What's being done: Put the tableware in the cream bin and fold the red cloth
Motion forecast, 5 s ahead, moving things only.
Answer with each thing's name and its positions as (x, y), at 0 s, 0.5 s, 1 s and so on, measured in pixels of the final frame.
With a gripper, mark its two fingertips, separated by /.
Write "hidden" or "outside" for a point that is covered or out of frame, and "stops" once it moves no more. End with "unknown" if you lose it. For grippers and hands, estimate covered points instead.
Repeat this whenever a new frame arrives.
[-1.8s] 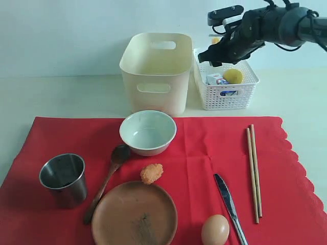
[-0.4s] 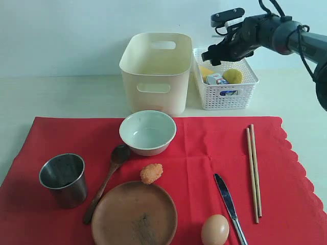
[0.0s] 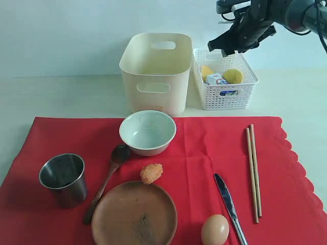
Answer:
robot's right gripper: (223, 55)/(239, 51) (243, 62)/(243, 62) (281, 102)/(281, 102) (320, 111)/(321, 111) (264, 136)/(264, 136) (241, 146)/(241, 146) (226, 173)/(226, 169) (240, 240)/(218, 196) outside/(205, 215) outside/(207, 228) outside/(206, 226)

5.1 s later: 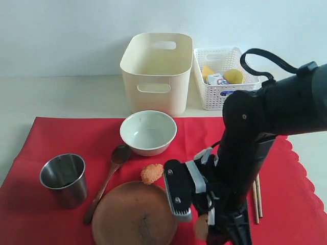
brown egg: (208, 227) (203, 175) (217, 102) (236, 38) (237, 43) (230, 44) hidden hidden hidden hidden (217, 69)
robot's right gripper: outside/(203, 220) (206, 202)/(209, 175) (195, 114)/(211, 92) (227, 45)/(252, 38) (218, 43)/(239, 40) (217, 45)/(234, 43) (211, 57)/(227, 53) (212, 64)/(228, 60) (213, 63)/(236, 57) (226, 62)/(241, 58) (233, 50)/(234, 50)

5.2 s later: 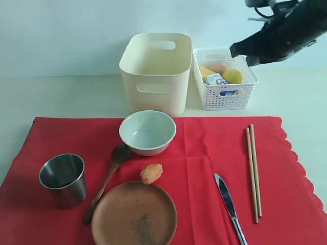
wooden chopstick: (252, 176) (252, 176) (252, 176) (252, 176) (252, 176) (252, 176) (252, 176) (252, 176) (252, 175) (256, 167) (260, 142)
wooden chopstick: (256, 170) (256, 170) (256, 170) (256, 170) (256, 170) (256, 170) (256, 170) (256, 170) (256, 170) (259, 163) (262, 138)
robot's right gripper: (248, 62)/(249, 62) (294, 119)/(295, 119) (290, 132)/(291, 132) (261, 145)/(261, 145) (250, 127)/(250, 127) (252, 164)/(270, 159) (238, 165)/(255, 162) (239, 164)/(258, 160) (240, 168)/(260, 164) (249, 161)/(256, 160) (249, 134)/(256, 132)

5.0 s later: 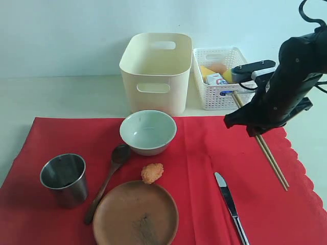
wooden chopstick: (260, 142) (260, 141) (258, 141) (235, 130) (198, 82) (168, 29) (163, 40) (158, 77) (159, 86) stops
wooden chopstick: (262, 138) (262, 138) (260, 137) (237, 127) (201, 79) (170, 27) (166, 38) (159, 75) (161, 86) stops
robot's right gripper: (249, 134)/(256, 132) (249, 131)/(257, 129) (247, 132)/(254, 130) (232, 127)/(239, 125) (177, 67)/(183, 66) (159, 4)/(165, 3) (158, 31)/(163, 30) (158, 60)/(167, 55) (157, 31)/(172, 26) (159, 57)/(170, 48) (153, 163)/(155, 140)

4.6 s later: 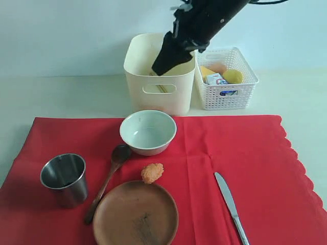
orange fried nugget: (152, 174) hidden hidden hidden (147, 135) (199, 57) hidden hidden hidden (236, 92) (236, 92)
robot's right gripper: (153, 72)/(163, 62) (153, 183)/(153, 157) (142, 193)/(145, 168) (152, 183)/(155, 162) (150, 144)/(153, 128) (198, 65)/(207, 54) (222, 57)/(231, 53) (220, 72)/(236, 68) (220, 52)/(245, 47) (239, 48)/(268, 42) (279, 55)/(316, 46)

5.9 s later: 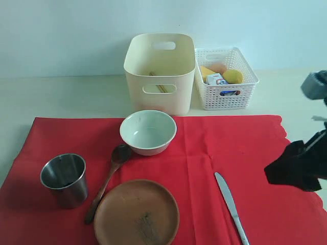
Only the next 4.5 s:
steel table knife: (234, 213) (234, 213) (234, 213) (233, 214) (233, 206) (214, 114) (197, 36) (186, 17) (171, 25) (169, 33)
robot's right gripper: (266, 175)/(299, 167) (240, 221)/(259, 209) (232, 235)/(252, 225) (238, 233)/(243, 230) (237, 225)/(242, 222) (216, 145)/(222, 143) (198, 24)/(204, 23) (179, 22)/(184, 21) (168, 22)/(172, 21) (167, 56)/(171, 55)

